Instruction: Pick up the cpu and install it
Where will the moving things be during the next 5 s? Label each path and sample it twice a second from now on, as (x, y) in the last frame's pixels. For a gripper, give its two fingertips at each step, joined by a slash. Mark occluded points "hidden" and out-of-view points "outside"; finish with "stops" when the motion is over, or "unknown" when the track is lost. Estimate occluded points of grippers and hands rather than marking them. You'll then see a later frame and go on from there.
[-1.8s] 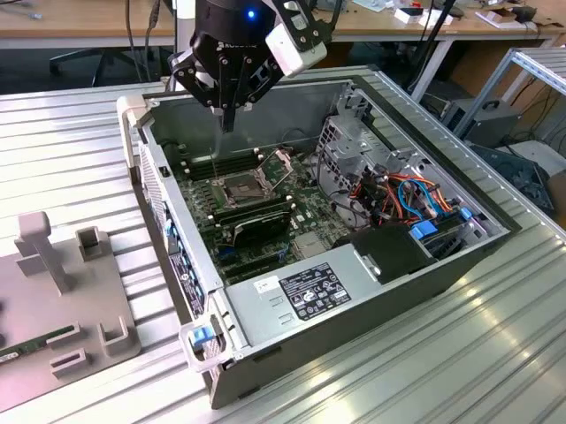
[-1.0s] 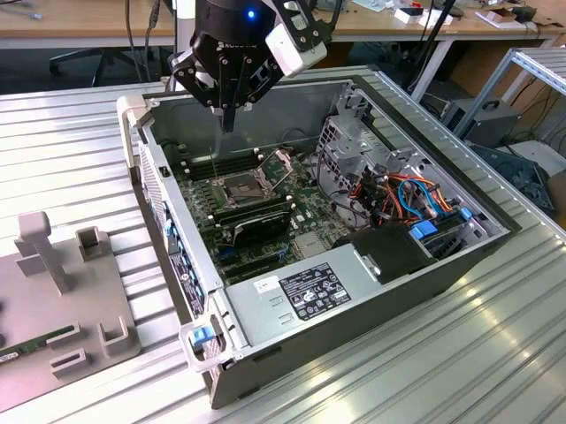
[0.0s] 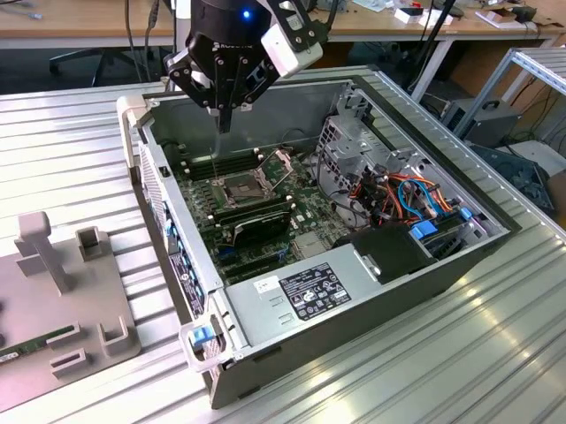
gripper: (223, 129)/(222, 130) (222, 130)/(222, 130) (222, 130)/(222, 130) (220, 130)/(219, 130) (218, 130)/(218, 130) (214, 131)/(214, 131) (212, 131)/(211, 131) (210, 132)/(210, 132) (209, 132)/(209, 132) stops

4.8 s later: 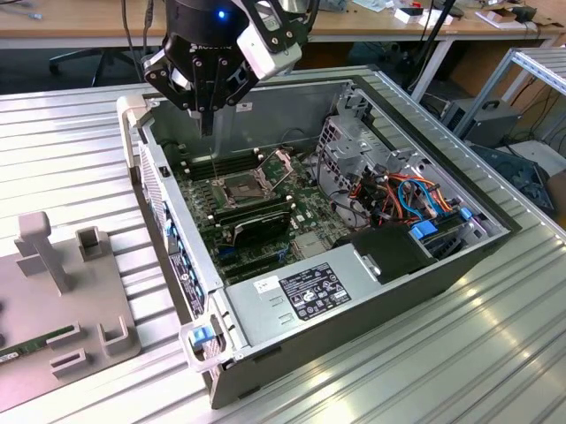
gripper: (205, 132)/(205, 132) (204, 133)/(204, 133) (203, 133)/(203, 133) (202, 133)/(201, 133) (200, 133)/(200, 133) (198, 134)/(197, 134) (196, 134)/(196, 134) stops

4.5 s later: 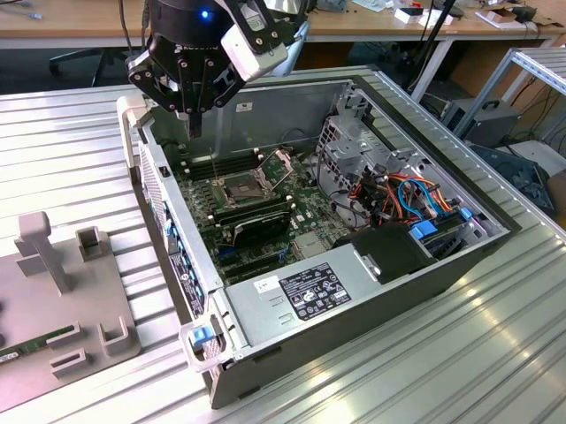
gripper: (194, 134)/(193, 134) (193, 134)/(192, 135) (192, 135)/(192, 135) (191, 135)/(191, 135) (191, 135)/(190, 135) (189, 135)/(189, 135) (189, 135)/(189, 135) (188, 135)/(188, 135) (188, 135)/(188, 135) (186, 136)/(186, 136) (176, 137)/(176, 138)

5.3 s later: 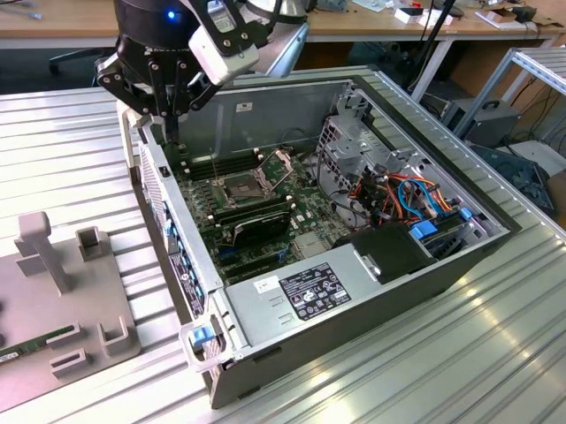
gripper: (170, 138)/(170, 139) (164, 140)/(163, 140) (156, 141)/(156, 141) (148, 143)/(147, 143) (142, 143)/(142, 143) (138, 144)/(137, 144) (134, 145)/(134, 145) (131, 145)/(131, 145) (129, 146)/(128, 146) stops

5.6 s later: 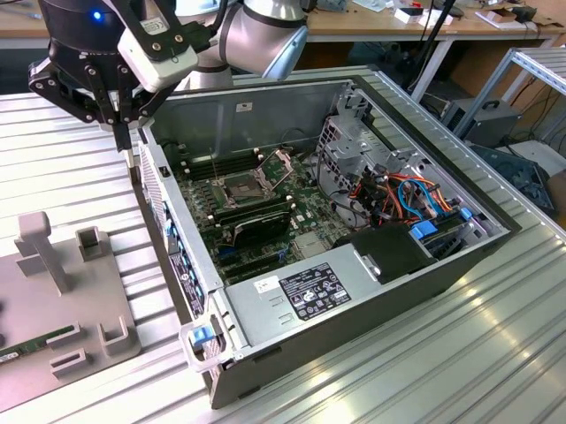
gripper: (125, 146)/(124, 146) (124, 146)/(123, 147) (122, 147)/(121, 147) (120, 147)/(120, 147) (118, 147)/(118, 148) (116, 148)/(116, 148) (116, 148)/(115, 148) (115, 148)/(115, 148) (103, 150)/(102, 150) (96, 151)/(96, 151) (86, 153)/(85, 153)

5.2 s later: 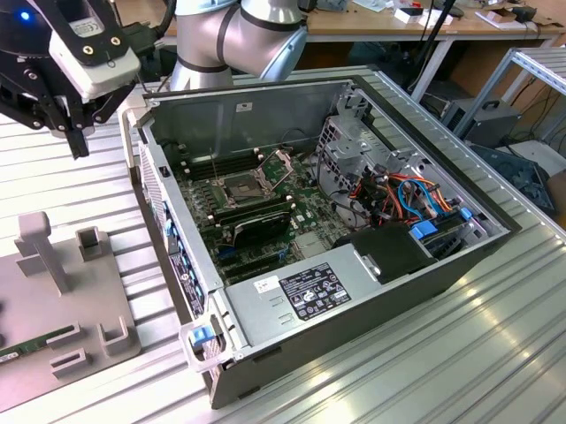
gripper: (79, 154)/(79, 154) (66, 157)/(65, 157) (57, 159)/(56, 159) (48, 160)/(47, 161) (39, 162)/(38, 162) (31, 163)/(30, 164) (21, 165)/(20, 165) (10, 168)/(9, 168) outside outside outside

